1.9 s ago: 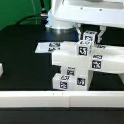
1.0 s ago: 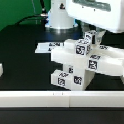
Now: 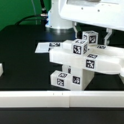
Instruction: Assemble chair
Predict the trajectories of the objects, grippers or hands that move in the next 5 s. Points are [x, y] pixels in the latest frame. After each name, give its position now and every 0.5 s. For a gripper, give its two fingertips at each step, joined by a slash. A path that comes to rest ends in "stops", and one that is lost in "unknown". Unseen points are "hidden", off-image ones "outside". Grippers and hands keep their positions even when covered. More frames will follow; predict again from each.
white chair assembly: [88, 61] [88, 61] [88, 61] [88, 61] [88, 61] [88, 61] [88, 61] [89, 62] [90, 61] [91, 61] [91, 61]
white cube nut with markers: [90, 38] [90, 38] [90, 38] [91, 38] [91, 38] [92, 38] [92, 38] [94, 38] [97, 38] [99, 39] [99, 39]
gripper: [81, 38]/[103, 43] [80, 40]/[105, 42] [79, 42]/[103, 41] [85, 42]/[96, 41] [86, 41]/[96, 42] [86, 41]/[96, 42] [88, 40]/[96, 43] [91, 40]/[97, 43] [98, 40]/[100, 43] [96, 38]/[105, 46] [89, 38]/[109, 44]

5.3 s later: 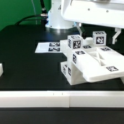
white chair assembly: [91, 61] [91, 61] [91, 61] [91, 61] [91, 60] [92, 60] [94, 60] [93, 60] stops
white cube nut with markers: [99, 39] [99, 39] [98, 38] [99, 38] [99, 38] [100, 38] [103, 39] [105, 39] [106, 39] stops
gripper: [86, 39]/[110, 43] [86, 40]/[111, 41] [91, 40]/[106, 41] [94, 40]/[104, 42] [94, 40]/[103, 42] [99, 39]/[104, 43] [102, 39]/[105, 43] [105, 39]/[106, 43] [103, 38]/[108, 46] [98, 37]/[113, 45] [96, 39]/[118, 44]

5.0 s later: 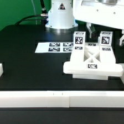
white chair assembly: [93, 59] [93, 59] [93, 59] [92, 59] [93, 59] [93, 59] [93, 59] [92, 58] [90, 56] stops
white cube nut with markers: [106, 39] [106, 39] [106, 39] [106, 39] [106, 38] [106, 38] [106, 38] [107, 38] [109, 38] stops
gripper: [96, 39]/[118, 44] [95, 40]/[120, 43] [93, 41]/[118, 42] [100, 41]/[111, 42] [102, 41]/[111, 42] [104, 40]/[111, 43] [106, 40]/[111, 44] [109, 40]/[111, 44] [111, 40]/[111, 44] [106, 37]/[114, 47] [101, 38]/[119, 45]

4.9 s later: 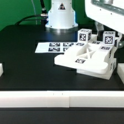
gripper: [102, 38]/[118, 45] [98, 39]/[121, 43] [96, 40]/[121, 42] [103, 41]/[113, 42] [104, 40]/[114, 42] [106, 40]/[113, 43] [108, 40]/[112, 43] [109, 38]/[113, 46] [105, 38]/[117, 46] [101, 38]/[122, 45] [99, 40]/outside

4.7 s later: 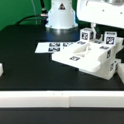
white chair assembly: [90, 55] [90, 56] [91, 56] [91, 56] [92, 56] [94, 54] [92, 56] [90, 57] [90, 58] [89, 60] [87, 63]
white cube nut with markers: [110, 39] [111, 39] [111, 39] [111, 39] [112, 38] [113, 38] [112, 38] [110, 39] [110, 39] [108, 41] [106, 43]
gripper: [100, 39]/[123, 44] [99, 40]/[123, 42] [106, 41]/[116, 42] [106, 40]/[116, 42] [109, 40]/[117, 43] [113, 39]/[117, 43] [117, 40]/[118, 43] [115, 36]/[122, 45] [111, 37]/outside [105, 38]/outside [100, 39]/outside

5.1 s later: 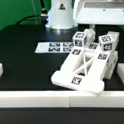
white chair assembly: [87, 63] [87, 63] [87, 63] [88, 64] [88, 64] [88, 65] [87, 65] [88, 64] [90, 60] [92, 57] [92, 58]
white cube nut with markers: [106, 43] [106, 43] [106, 43] [107, 43] [107, 43] [106, 44] [106, 44] [106, 43] [109, 41] [111, 39] [112, 39]
gripper: [99, 39]/[123, 40] [96, 30]/[120, 30] [91, 27]/[115, 27] [92, 41]/[117, 42] [92, 41]/[117, 42] [92, 38]/[117, 39] [90, 28]/[114, 28] [88, 33]/[111, 33] [89, 38]/[112, 39] [91, 38]/[114, 39] [94, 24]/[119, 23]

